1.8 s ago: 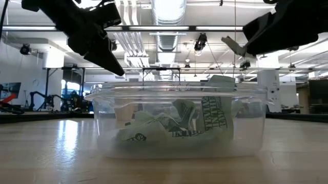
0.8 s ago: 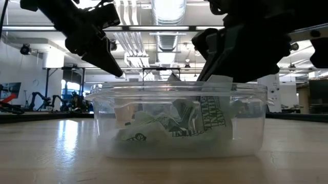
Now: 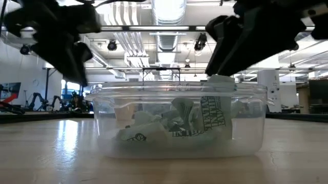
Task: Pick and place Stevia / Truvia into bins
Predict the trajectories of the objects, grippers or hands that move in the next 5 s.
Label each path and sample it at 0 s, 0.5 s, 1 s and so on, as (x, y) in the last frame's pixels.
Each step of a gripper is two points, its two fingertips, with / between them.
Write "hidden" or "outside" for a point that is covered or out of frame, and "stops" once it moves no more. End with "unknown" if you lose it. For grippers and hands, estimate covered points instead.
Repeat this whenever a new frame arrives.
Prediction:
small green sweetener packet: hidden hidden hidden hidden hidden hidden hidden (76, 17) (127, 49) (158, 67) (151, 87)
robot's left gripper: (88, 83)/(81, 81) (12, 72)/outside outside outside outside outside outside (71, 13)/(70, 13) (129, 47)/(128, 47) (139, 84)/(139, 84) (141, 81)/(139, 82)
robot's right gripper: (219, 78)/(209, 76) (252, 59)/(246, 60) (262, 69)/(257, 70) (263, 72)/(259, 72) (262, 70)/(257, 71) (261, 69)/(257, 70) (258, 66)/(254, 66) (257, 64)/(253, 65) (258, 65)/(254, 66) (258, 66)/(254, 67) (259, 69)/(255, 69)

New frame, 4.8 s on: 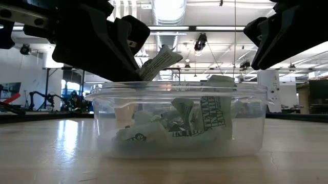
small green sweetener packet: (158, 64) (140, 120) stops
robot's left gripper: (139, 83)/(139, 83) (147, 81)/(136, 83) (91, 58)/(77, 52) (13, 61)/outside outside outside outside outside outside (61, 81)/(61, 81) (132, 45)/(132, 45)
robot's right gripper: (259, 68)/(255, 68) (260, 70)/(256, 70) (262, 74)/(257, 74) (263, 80)/(259, 80) (263, 80)/(259, 79) (262, 79)/(258, 78) stops

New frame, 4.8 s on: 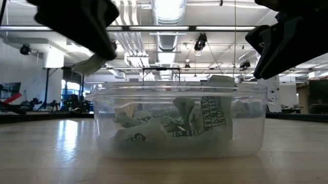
small green sweetener packet: (91, 64) (140, 26) (141, 50) (148, 71) (159, 91) (170, 110) stops
robot's left gripper: (109, 58)/(109, 58) (161, 10)/(161, 10) (166, 28)/(166, 28) (164, 45)/(159, 41) outside (152, 6)/(150, 5) (125, 10)/(123, 6) (104, 8)/(101, 4) (106, 23)/(103, 20) (95, 29)/(92, 26) (92, 29)/(88, 26)
robot's right gripper: (261, 77)/(257, 77) (261, 77)/(257, 77) (262, 78)/(257, 78) (262, 79)/(258, 79) (252, 58)/(248, 59) (241, 4)/(237, 6) outside outside (271, 9)/(269, 11) (278, 13)/(275, 15) outside

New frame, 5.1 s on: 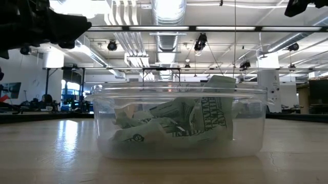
robot's left gripper: (92, 29)/(88, 25) (93, 33)/(90, 29) (95, 38)/(91, 35) (93, 31)/(89, 28) (83, 23)/(78, 20) (82, 28)/(75, 25) (82, 39)/(76, 36) (83, 46)/(76, 44) (83, 47)/(76, 45) stops
robot's right gripper: outside outside (269, 14)/(267, 16) (259, 34)/(257, 36) (258, 32)/(256, 33) (257, 38)/(256, 40) (259, 46)/(257, 47) (258, 48)/(256, 49) stops

